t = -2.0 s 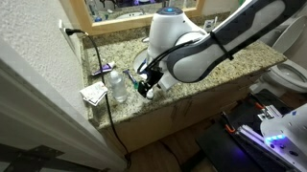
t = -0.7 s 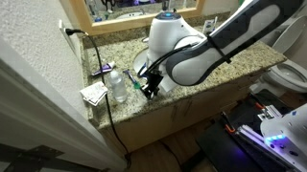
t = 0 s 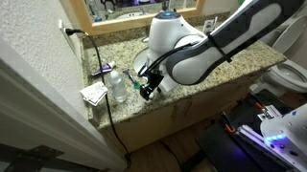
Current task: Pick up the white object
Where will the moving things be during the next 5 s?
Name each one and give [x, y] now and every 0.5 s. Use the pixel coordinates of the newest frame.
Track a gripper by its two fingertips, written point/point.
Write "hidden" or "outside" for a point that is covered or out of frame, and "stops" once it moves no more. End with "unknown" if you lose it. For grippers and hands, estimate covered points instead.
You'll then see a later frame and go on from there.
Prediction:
small white object: [150, 94] [150, 94] [150, 94] [141, 89] stops
gripper: [158, 92]/[147, 99] [159, 90]/[146, 99] [156, 93]/[149, 98] [153, 96]/[153, 96] [157, 89]/[150, 93] [163, 78]/[149, 85] [155, 80]/[141, 88] [153, 83]/[142, 89] [151, 84]/[141, 90] [153, 83]/[139, 90] [154, 82]/[140, 90]

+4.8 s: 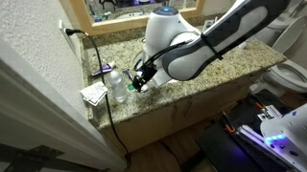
gripper: [153, 83]/[139, 90] [152, 84]/[141, 90] [147, 87]/[144, 88] [147, 87]/[145, 88] [150, 82]/[140, 87] [154, 81]/[140, 88] [154, 82]/[142, 88] [150, 84]/[144, 87] [150, 85]/[145, 87] [149, 87]/[143, 91] [153, 86]/[140, 94]

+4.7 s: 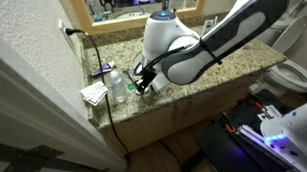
gripper: [151, 88]/[142, 93] [154, 85]/[140, 93] [155, 82]/[141, 90] [153, 84]/[143, 89] [150, 85]/[144, 88] [152, 84]/[143, 89] [154, 82]/[141, 89] [154, 82]/[140, 89] [154, 81]/[140, 89] [152, 84]/[143, 89] [151, 85]/[144, 88]

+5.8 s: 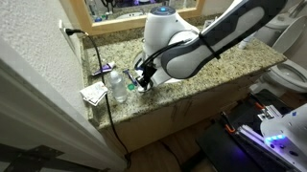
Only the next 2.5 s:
gripper: [150, 86]/[145, 88] [149, 83]/[144, 86] [148, 95]/[142, 98] [151, 101]/[146, 104] [151, 100]/[146, 103] [153, 98]/[145, 102]

